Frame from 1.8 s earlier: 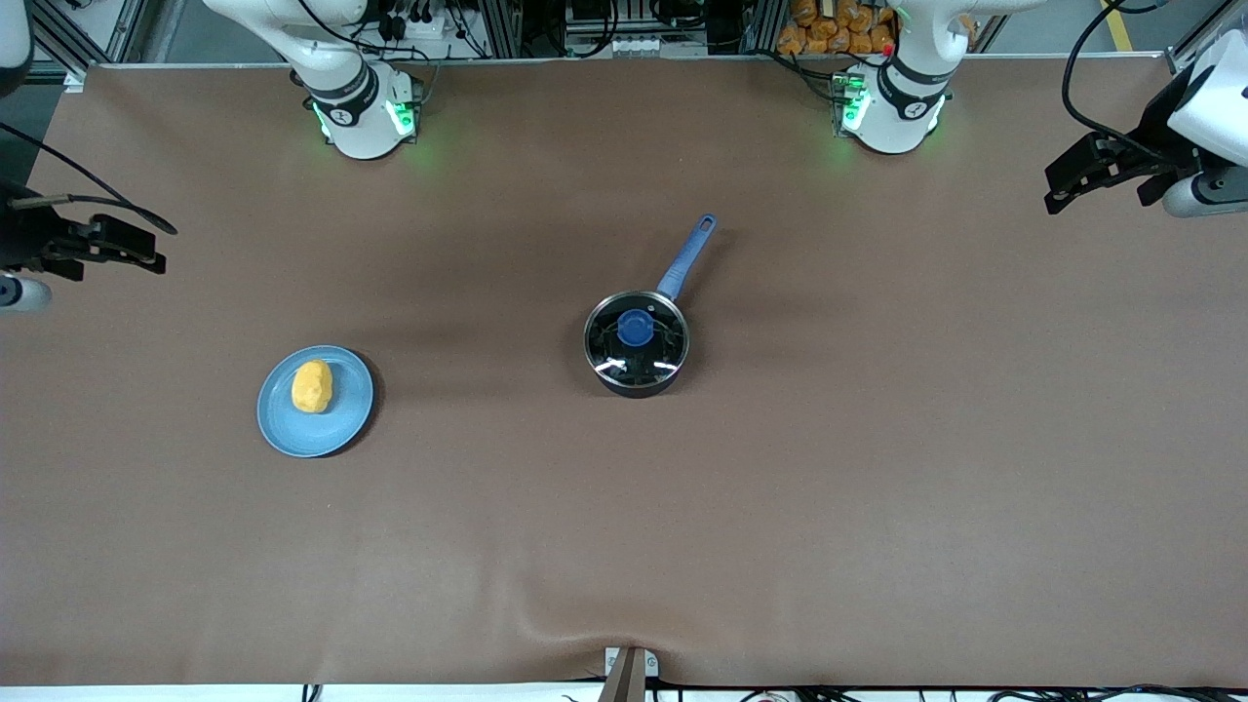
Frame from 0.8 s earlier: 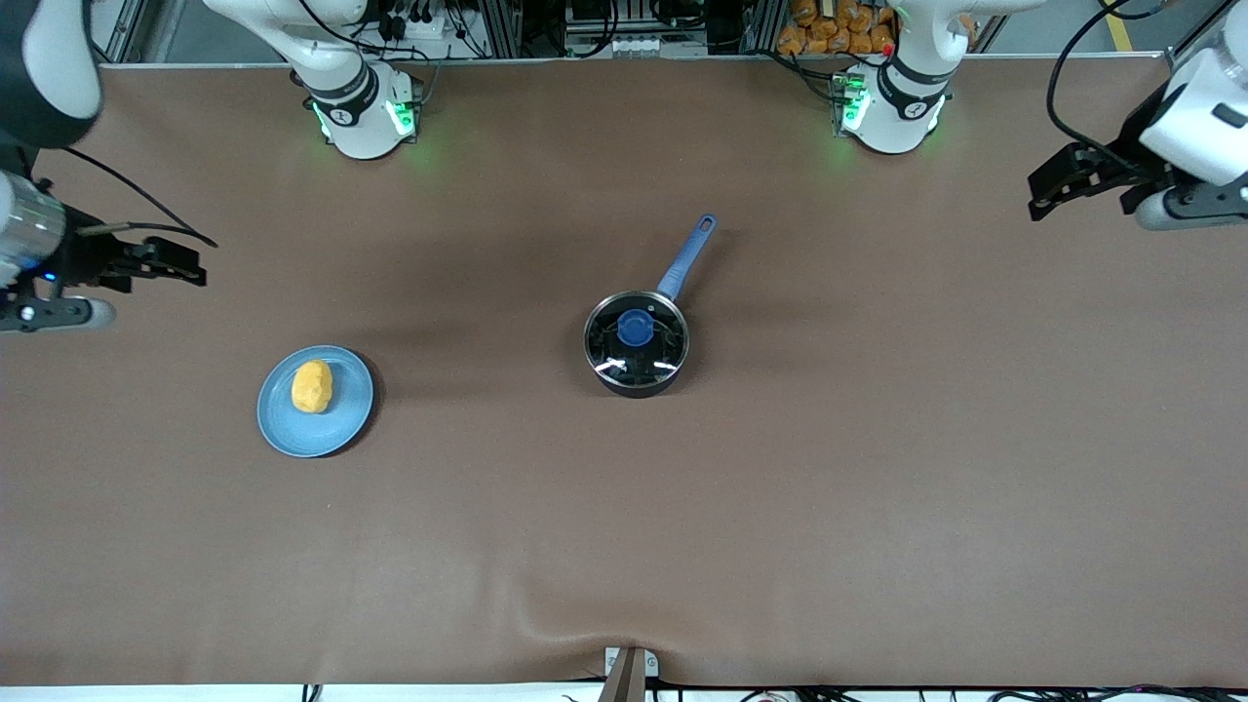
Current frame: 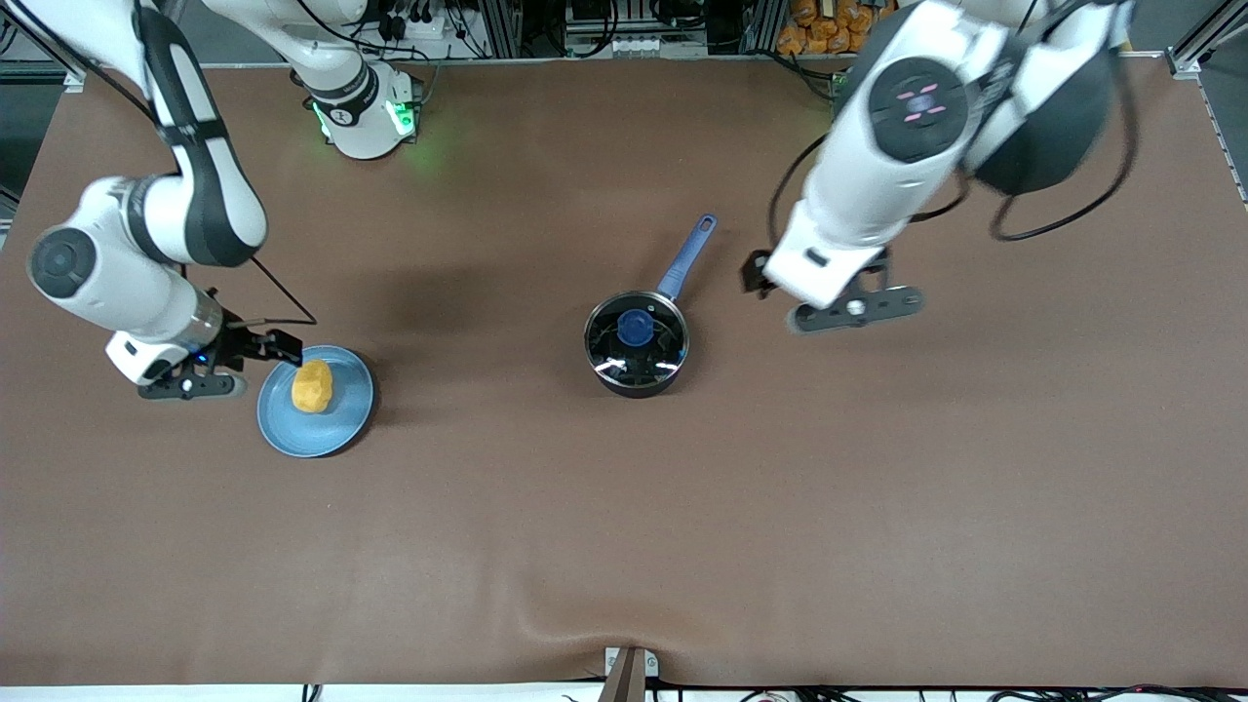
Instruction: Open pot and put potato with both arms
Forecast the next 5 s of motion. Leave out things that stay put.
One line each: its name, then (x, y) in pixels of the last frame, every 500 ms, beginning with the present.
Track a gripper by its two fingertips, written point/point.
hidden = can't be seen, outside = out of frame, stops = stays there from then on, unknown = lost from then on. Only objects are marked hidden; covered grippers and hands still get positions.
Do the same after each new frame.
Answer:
yellow potato: (312, 386) (312, 386) (312, 386) (312, 386) (312, 386) (312, 386) (312, 386) (305, 392) (259, 378) (367, 354) (475, 329)
glass lid with blue knob: (636, 339) (636, 339) (636, 339) (636, 339) (636, 339) (636, 339) (636, 337) (681, 336) (801, 372) (848, 380) (894, 388)
robot's left gripper: (769, 290)/(839, 278) (647, 318)/(706, 298) (607, 337)/(661, 318) (598, 344)/(652, 333) (604, 338)/(659, 333) (603, 332)/(655, 333) (614, 334)/(648, 336) (652, 325)/(692, 323) (788, 369)/(831, 363) (930, 399)/(970, 395) (943, 396)/(979, 394)
robot's right gripper: (241, 364)/(296, 360) (280, 383)/(329, 380) (289, 391)/(337, 388) (304, 393)/(332, 391) (304, 393)/(332, 391) (304, 393)/(332, 391) (304, 393)/(332, 391) (298, 396)/(327, 394) (251, 378)/(283, 375) (221, 334)/(262, 328) (413, 315)/(452, 316)

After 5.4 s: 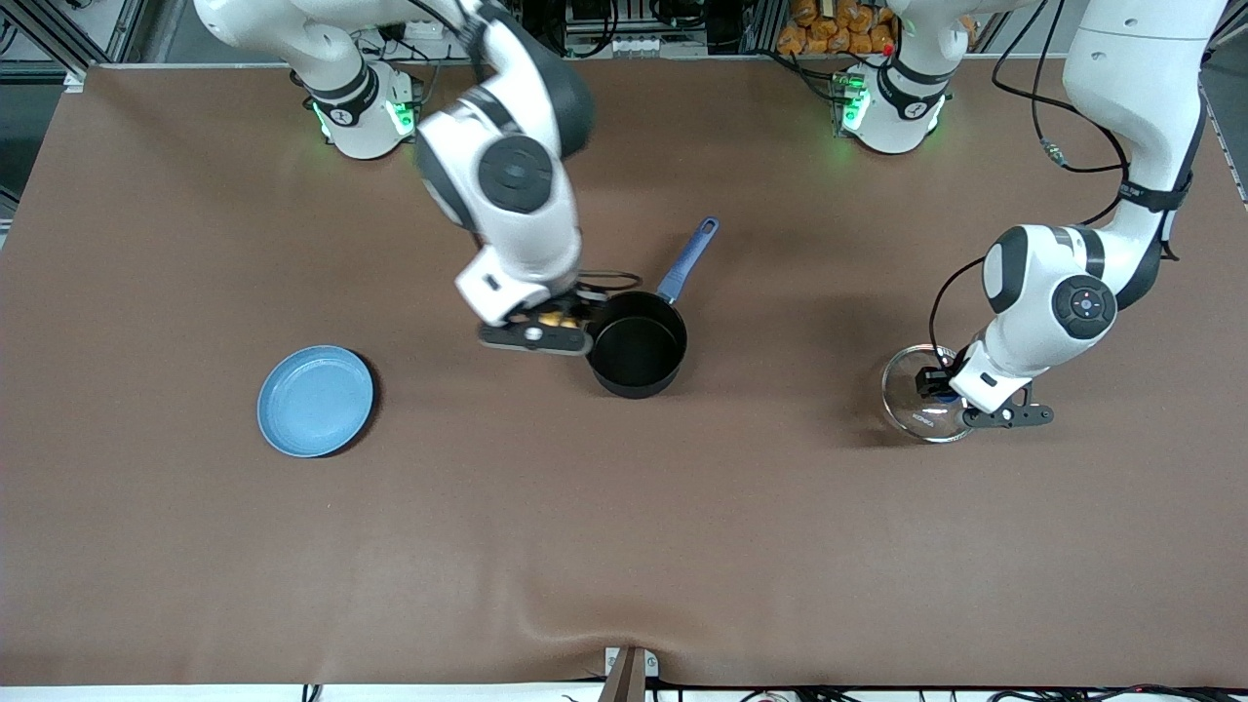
yellow potato: (558, 310) (613, 342) hidden hidden (626, 361) stops
robot's left gripper: (927, 394)/(960, 392) (927, 397)/(967, 394) (961, 405)/(1018, 400) (1028, 368)/(1098, 360) (1058, 316)/(1141, 308) (1054, 264)/(1139, 258) (1029, 222)/(1114, 220) (1032, 213)/(1116, 209) stops
robot's right gripper: (541, 320)/(577, 323) (607, 345)/(638, 350) (615, 355)/(644, 358) (619, 358)/(648, 362) (604, 354)/(653, 360) (532, 314)/(594, 327) (380, 263)/(452, 275) (142, 233)/(223, 230) (65, 246)/(145, 237) (76, 250)/(156, 239) (80, 250)/(160, 239)

